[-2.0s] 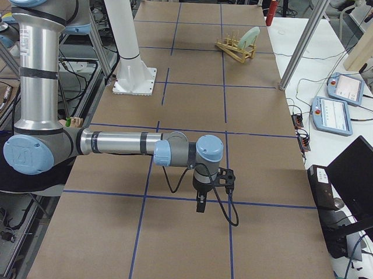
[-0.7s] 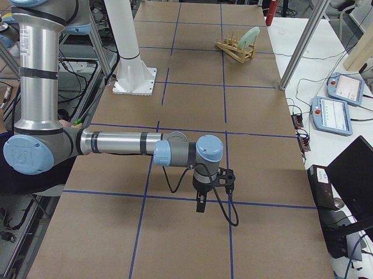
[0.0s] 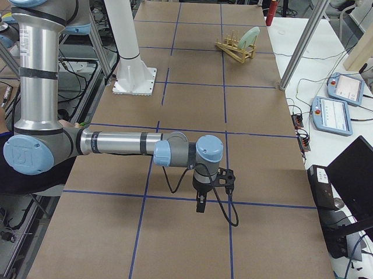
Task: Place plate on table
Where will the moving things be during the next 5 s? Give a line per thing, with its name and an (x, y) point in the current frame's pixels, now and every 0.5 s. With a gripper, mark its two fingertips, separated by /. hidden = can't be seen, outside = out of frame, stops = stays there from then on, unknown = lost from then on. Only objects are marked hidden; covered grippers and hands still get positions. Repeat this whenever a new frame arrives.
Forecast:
pale green plate: (248, 38) (248, 38) (248, 38) (248, 38) (248, 38) (248, 38) (249, 36) (251, 29) (249, 22) (245, 15) (240, 14)
right gripper: outside outside outside (248, 31)/(255, 26) (250, 31)/(255, 28) (251, 31)/(254, 29) (253, 28)/(255, 27) (254, 22)/(257, 20) (252, 14)/(254, 14) (248, 7)/(250, 7) (242, 7)/(244, 7)

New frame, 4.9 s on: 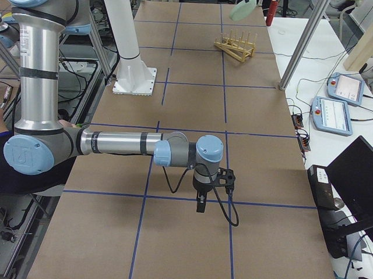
pale green plate: (242, 9) (232, 28) (222, 47) (214, 62) (214, 65) stops
right gripper: (245, 2)/(247, 2) (232, 25)/(233, 24) (218, 49)/(220, 47) (208, 67)/(209, 63) (209, 63)/(213, 56) (211, 53)/(218, 43) (220, 26)/(226, 18) (226, 7)/(232, 0) outside outside outside

